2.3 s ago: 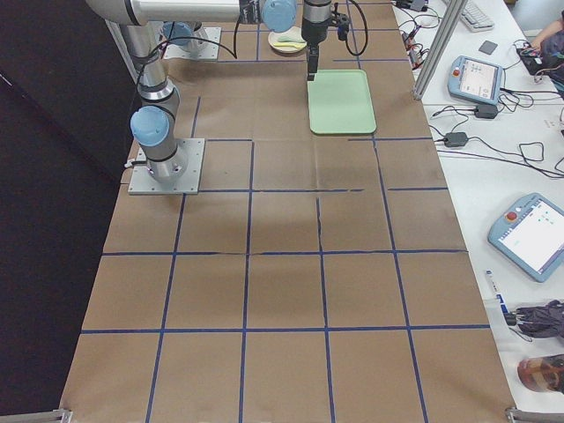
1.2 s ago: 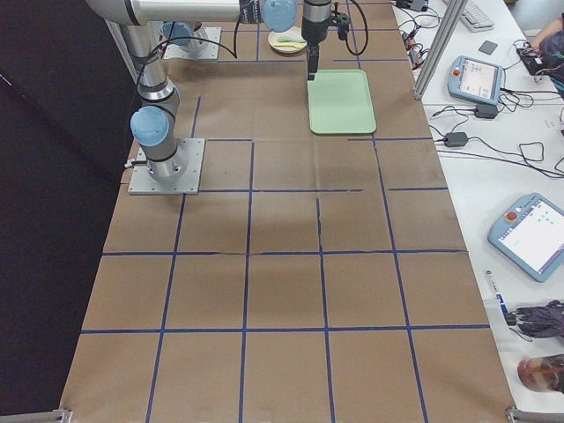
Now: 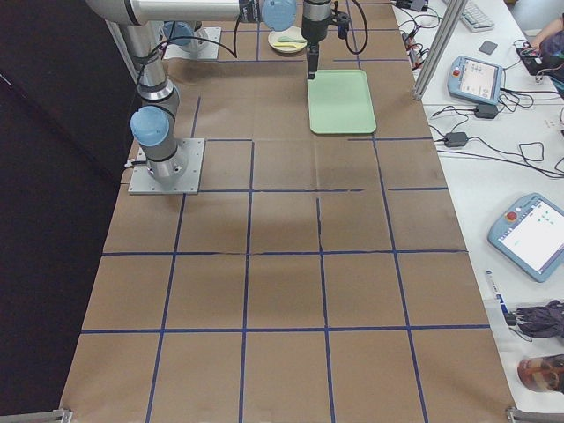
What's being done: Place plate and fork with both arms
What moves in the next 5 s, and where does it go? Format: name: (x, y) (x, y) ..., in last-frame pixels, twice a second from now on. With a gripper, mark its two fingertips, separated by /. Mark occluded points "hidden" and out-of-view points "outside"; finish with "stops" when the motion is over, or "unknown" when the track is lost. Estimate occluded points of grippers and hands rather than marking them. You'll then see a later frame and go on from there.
robot's left gripper: outside/(287, 3) outside/(288, 0) outside outside/(287, 2) (292, 8)/(290, 16) (290, 16)/(288, 23) (289, 22)/(288, 27) (289, 25)/(290, 30) stops
robot's right gripper: (311, 62)/(310, 79) (310, 62)/(309, 79) (306, 61)/(306, 78) (299, 60)/(298, 77) stops

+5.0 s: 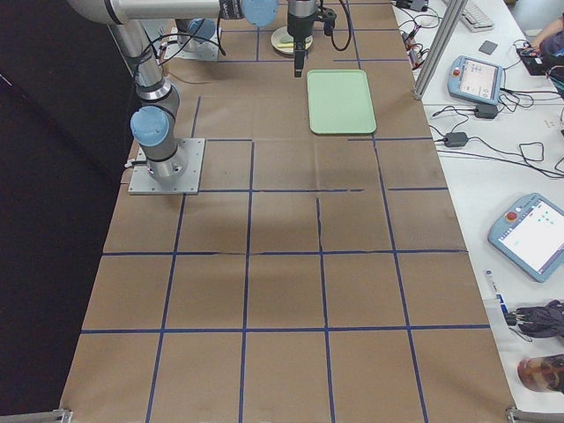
white round plate: (292, 41) (308, 53) (325, 65) (341, 77) (345, 89) (346, 95) stops
yellow plastic fork: (293, 45) (309, 58) (326, 70) (343, 83) (346, 95) (347, 101) stops
pale green spoon: (294, 40) (311, 52) (327, 65) (344, 77) (347, 89) (348, 95) stops
robot's left gripper: (292, 28)/(293, 28) (300, 28)/(300, 28) (317, 38)/(317, 39) (335, 60)/(335, 61) (343, 76)/(343, 76) (340, 81)/(340, 81) (338, 79)/(339, 80) (333, 63)/(337, 69) (315, 19)/(317, 29) outside outside
robot's right gripper: (298, 59)/(298, 76) (298, 59)/(297, 76) (298, 60)/(297, 77) (298, 60)/(297, 77) (298, 60)/(297, 77) (298, 60)/(297, 77) (298, 60)/(297, 77) (299, 59)/(298, 77) (299, 58)/(298, 75) (310, 60)/(309, 77) (332, 56)/(332, 72)

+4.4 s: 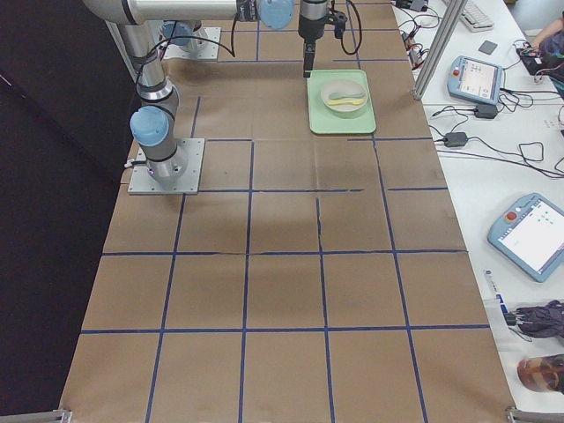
robot's right gripper: (307, 60)/(305, 77) (329, 56)/(329, 73) (342, 55)/(343, 70) (350, 66)/(351, 80) (348, 80)/(349, 89) (348, 87)/(348, 94) (347, 93)/(347, 100) (344, 98)/(345, 105) stops

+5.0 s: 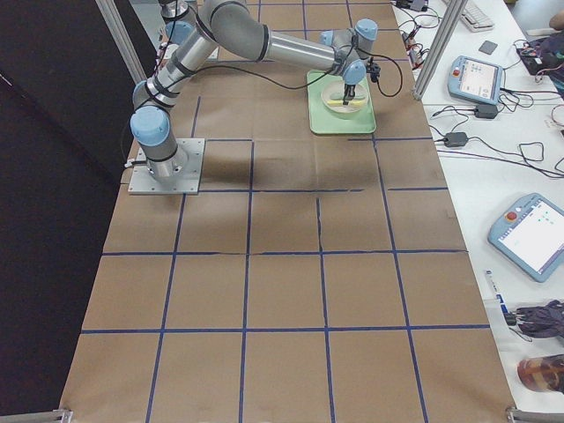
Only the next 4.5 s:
yellow plastic fork: (345, 102) (345, 99) (345, 97) (345, 112) (345, 124) stops
robot's right gripper: (345, 101)/(345, 103) (345, 93)/(345, 95) (343, 98)/(343, 100) (344, 112)/(344, 115) (344, 123)/(344, 125) (346, 120)/(347, 126) (343, 98)/(345, 113) (325, 87)/(327, 104) (304, 72)/(306, 88) (288, 65)/(289, 82)

